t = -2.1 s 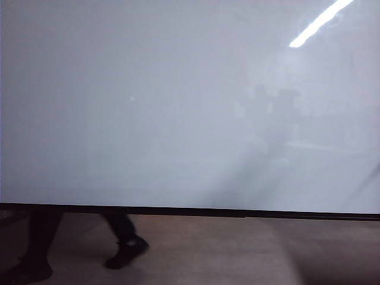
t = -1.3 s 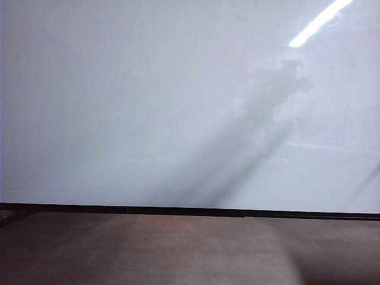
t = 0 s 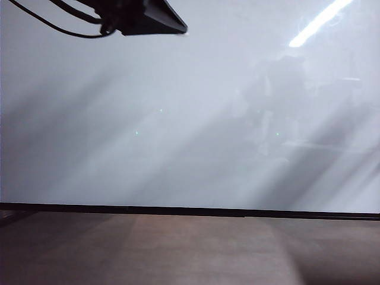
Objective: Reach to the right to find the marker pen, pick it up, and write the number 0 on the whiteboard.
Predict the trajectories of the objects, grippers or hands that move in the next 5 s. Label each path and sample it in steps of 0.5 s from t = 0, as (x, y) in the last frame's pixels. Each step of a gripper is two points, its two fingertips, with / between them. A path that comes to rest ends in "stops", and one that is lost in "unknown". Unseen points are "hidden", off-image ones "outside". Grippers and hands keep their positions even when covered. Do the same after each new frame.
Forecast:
left gripper: (185, 33)/(187, 28) (211, 50)/(213, 45) (212, 51)/(213, 47) (211, 55)/(212, 50) (209, 61)/(211, 56) (207, 68)/(210, 63) (207, 66)/(209, 61) (203, 38)/(205, 35) (198, 2)/(199, 0) outside outside

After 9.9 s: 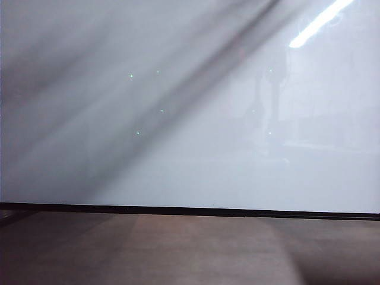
marker pen: hidden hidden hidden (301, 4) (305, 5) (309, 6) (315, 7) (323, 7) (327, 7) hidden hidden

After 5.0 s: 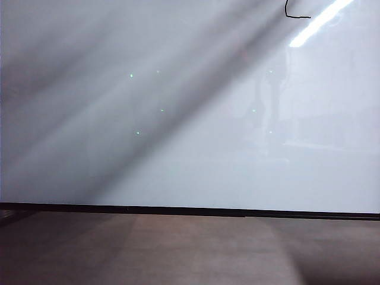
marker pen: hidden hidden hidden hidden (312, 1) (324, 7) hidden hidden hidden hidden hidden

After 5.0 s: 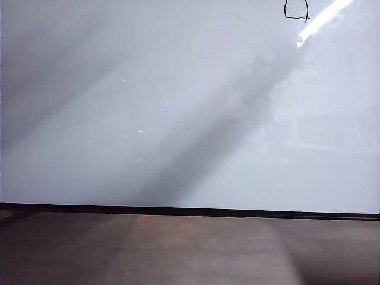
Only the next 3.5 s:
marker pen: hidden hidden (375, 23) (369, 85) (361, 100) hidden hidden hidden
left gripper: outside outside (24, 2)/(25, 0) (39, 107)/(39, 99) (34, 135)/(36, 126) outside outside outside

